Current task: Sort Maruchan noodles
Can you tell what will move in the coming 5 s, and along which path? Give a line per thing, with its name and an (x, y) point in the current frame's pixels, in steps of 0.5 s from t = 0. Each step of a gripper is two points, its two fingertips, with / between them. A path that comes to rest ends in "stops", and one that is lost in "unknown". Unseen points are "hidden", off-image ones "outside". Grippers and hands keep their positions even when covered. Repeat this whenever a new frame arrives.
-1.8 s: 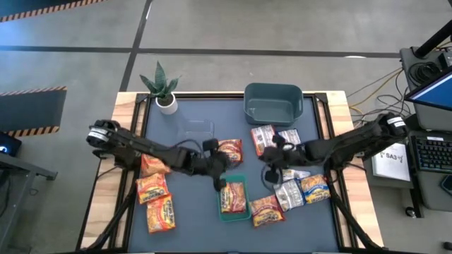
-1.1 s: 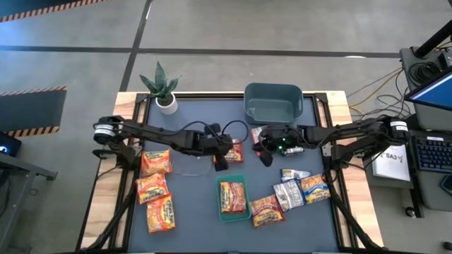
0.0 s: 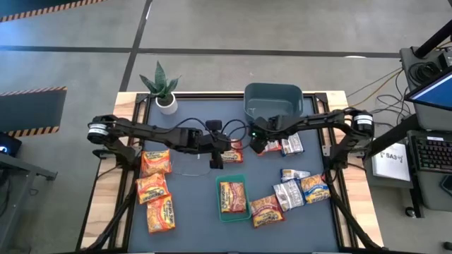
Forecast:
red and white noodle packet: (267, 140) (264, 141) (261, 143) (258, 145) (259, 145) (260, 145) (260, 145) (259, 145) (258, 143) stops
robot's left gripper: (228, 144)/(228, 144) (223, 139)/(223, 139) (223, 139)/(223, 139) (220, 133)/(220, 133) (245, 144)/(245, 144) (252, 145)/(252, 145) (249, 144)/(249, 144) stops
robot's right gripper: (261, 137)/(267, 132) (261, 139)/(263, 137) (262, 138)/(263, 138) (264, 133)/(264, 133) (269, 144)/(269, 144) (269, 147)/(275, 144) (265, 147)/(274, 144) (260, 146)/(269, 144) (257, 143)/(263, 141) (257, 142)/(262, 140) (255, 141)/(259, 139)

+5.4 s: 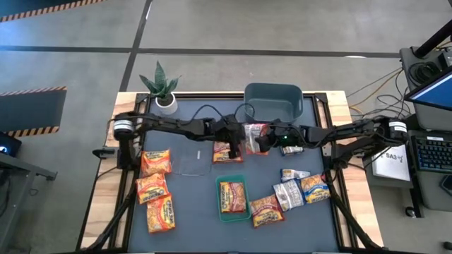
red and white noodle packet: (256, 139) (249, 128) (240, 118) (253, 97) (269, 96) (283, 103) (287, 106) stops
robot's left gripper: (245, 139)/(245, 139) (230, 131)/(230, 131) (212, 124)/(212, 124) (204, 122)/(204, 122) (204, 122)/(204, 122) (204, 124)/(204, 124) (204, 124)/(204, 124) (204, 124)/(204, 124) (209, 128)/(209, 128) stops
robot's right gripper: (255, 139)/(258, 138) (250, 130)/(252, 128) (242, 121)/(244, 117) (262, 107)/(264, 102) (271, 101)/(274, 98) (281, 100)/(285, 98) (284, 99)/(290, 96) (290, 96)/(296, 93) (276, 112)/(281, 107) (278, 144)/(283, 140) (277, 146)/(282, 142)

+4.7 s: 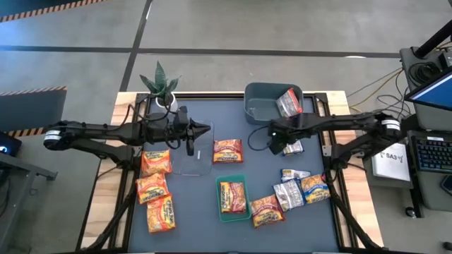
blue noodle packet: (290, 142) (290, 142) (290, 142) (290, 142) (281, 144) (261, 145) (257, 145) (253, 149) (249, 152) (247, 151) (245, 149)
robot's left gripper: (211, 128)/(211, 128) (211, 128)/(211, 128) (211, 128)/(211, 128) (211, 128)/(211, 128) (211, 127)/(211, 127) (216, 127)/(216, 127) (225, 133)/(225, 133) (243, 134)/(243, 144) (247, 144)/(244, 156) (246, 149)/(245, 153) (245, 149)/(244, 151)
robot's right gripper: (280, 142)/(285, 138) (281, 143)/(285, 140) (280, 143)/(284, 139) (282, 141)/(282, 141) (274, 144)/(274, 144) (261, 143)/(261, 142) (259, 141)/(259, 141) (255, 144)/(255, 144) (251, 148)/(251, 148) (247, 150)/(247, 150) (250, 144)/(249, 142)

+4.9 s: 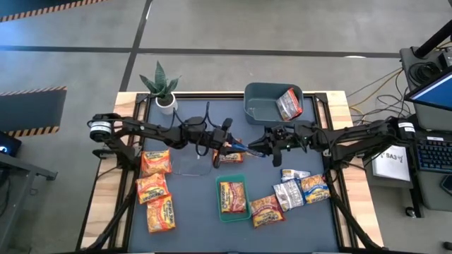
blue noodle packet: (246, 149) (241, 149) (198, 129) (189, 126) (193, 128) (194, 128) (196, 128) (200, 128) stops
robot's left gripper: (245, 149)/(245, 151) (239, 149)/(239, 151) (201, 126)/(202, 128) (197, 128)/(197, 129) (204, 133)/(204, 134) (205, 132)/(204, 133) (206, 127)/(205, 131) (208, 116)/(208, 121) (206, 125)/(207, 130) (195, 157)/(196, 162) (176, 189)/(180, 194)
robot's right gripper: (248, 145)/(248, 145) (254, 142)/(253, 136) (256, 137)/(255, 130) (255, 137)/(255, 130) (255, 138)/(255, 132) (255, 138)/(255, 132) (255, 138)/(255, 132) (255, 138)/(255, 132) (255, 140)/(255, 133) stops

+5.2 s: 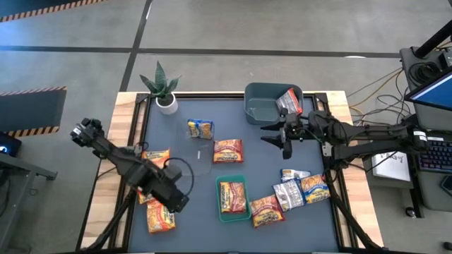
orange noodle packet: (160, 214) (160, 214) (160, 214) (160, 214) (161, 214) (163, 215) (180, 213) (186, 212) stops
robot's left gripper: (171, 194)/(176, 198) (159, 200)/(168, 202) (167, 206)/(176, 208) (170, 213)/(179, 214) (169, 213)/(175, 215) (173, 217)/(173, 217) (189, 216)/(189, 216) (192, 219)/(192, 219) (189, 216)/(189, 216) (187, 210)/(187, 210) (171, 203)/(173, 205)
robot's right gripper: (260, 137)/(260, 129) (263, 136)/(263, 127) (263, 136)/(263, 127) (263, 135)/(263, 126) (263, 134)/(263, 124) (264, 133)/(263, 123) (264, 133)/(263, 123) (264, 133)/(263, 123) (250, 143)/(250, 134) (250, 164)/(249, 157) (244, 180)/(244, 173)

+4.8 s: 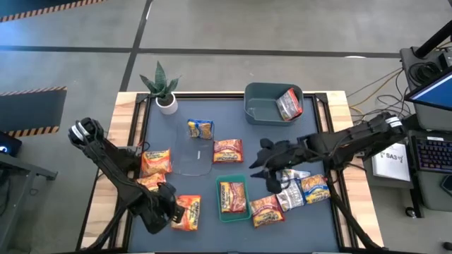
orange noodle packet: (186, 212) (186, 212) (186, 212) (186, 212) (188, 212) (189, 212) (190, 212) (191, 212) (193, 214) stops
robot's left gripper: (178, 209)/(179, 210) (170, 201)/(175, 205) (168, 207)/(173, 212) (172, 213)/(176, 217) (174, 210)/(179, 215) (177, 209)/(182, 214) (174, 218)/(179, 223) (178, 218)/(183, 222) (182, 218)/(186, 221) (184, 221)/(186, 223) (180, 224)/(183, 227)
robot's right gripper: (251, 176)/(250, 169) (228, 190)/(227, 183) (206, 194)/(206, 194) (199, 199)/(199, 199) (200, 206)/(200, 206) (198, 208)/(198, 208) (200, 209)/(200, 209) (201, 208)/(201, 208) (201, 208)/(201, 208) (200, 208)/(200, 207) (206, 206)/(205, 199)

